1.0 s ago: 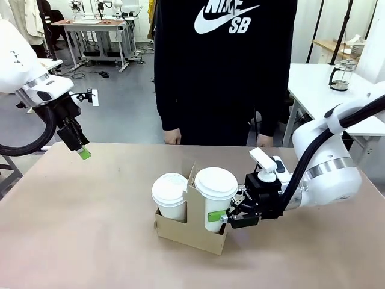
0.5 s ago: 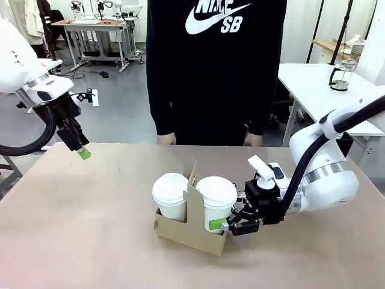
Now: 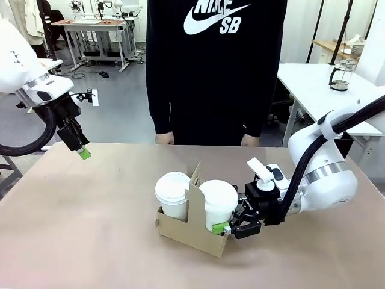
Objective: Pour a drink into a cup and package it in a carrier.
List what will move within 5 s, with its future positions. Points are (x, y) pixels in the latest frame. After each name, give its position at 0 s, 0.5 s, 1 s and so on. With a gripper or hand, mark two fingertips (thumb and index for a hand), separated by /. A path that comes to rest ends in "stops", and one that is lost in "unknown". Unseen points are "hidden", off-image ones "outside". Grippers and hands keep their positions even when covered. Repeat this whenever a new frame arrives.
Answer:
white lidded paper cup: (217, 211) (217, 214) (217, 214) (217, 214) (217, 214) (217, 214) (217, 214) (217, 214) (217, 214) (215, 207) (225, 145)
white lidded paper cup: (174, 200) (177, 199) (177, 199) (177, 199) (177, 199) (177, 199) (177, 199) (177, 199) (177, 199) (175, 194) (192, 144)
brown cardboard cup carrier: (193, 219) (194, 219) (194, 219) (194, 219) (194, 219) (194, 219) (194, 219) (194, 219) (194, 219) (192, 211) (207, 153)
right gripper: (213, 229)/(210, 208) (221, 232)/(214, 199) (247, 214)/(241, 188) (284, 199)/(277, 182) (336, 188)/(331, 179) (361, 177)/(359, 170) stops
hand on the left: (172, 145)/(167, 148) (174, 145)/(170, 148) (175, 145)/(170, 148) (176, 145)/(171, 148) (176, 145)/(171, 148) (175, 145)/(170, 148) (176, 145)/(171, 148) (189, 139)/(185, 144) (202, 146)/(185, 155) (198, 172)/(190, 173) (213, 117)/(206, 120)
hand on the right: (242, 146)/(247, 149) (245, 146)/(250, 149) (245, 146)/(250, 149) (244, 145)/(250, 148) (242, 145)/(248, 148) (244, 145)/(249, 148) (245, 146)/(250, 149) (250, 146)/(255, 148) (260, 146)/(265, 147) (268, 144)/(271, 146) (265, 141)/(263, 143)

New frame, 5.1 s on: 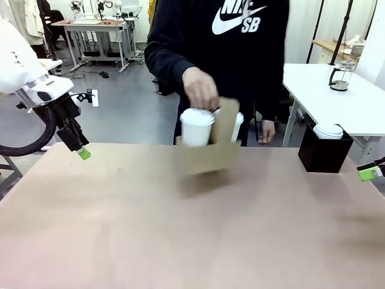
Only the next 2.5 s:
white lidded paper cup: (227, 133) (265, 91) (301, 85) (336, 80) (346, 80) (346, 80)
white lidded paper cup: (196, 134) (277, 98) (314, 89) (350, 79) (359, 79) (359, 79)
brown cardboard cup carrier: (210, 141) (269, 101) (307, 91) (344, 81) (353, 81) (353, 81)
hand on the left: (216, 106)/(209, 109) (282, 75)/(276, 75) (319, 67)/(318, 67) (357, 60)/(360, 59) (366, 60)/(371, 59) (263, 111)/(271, 117)

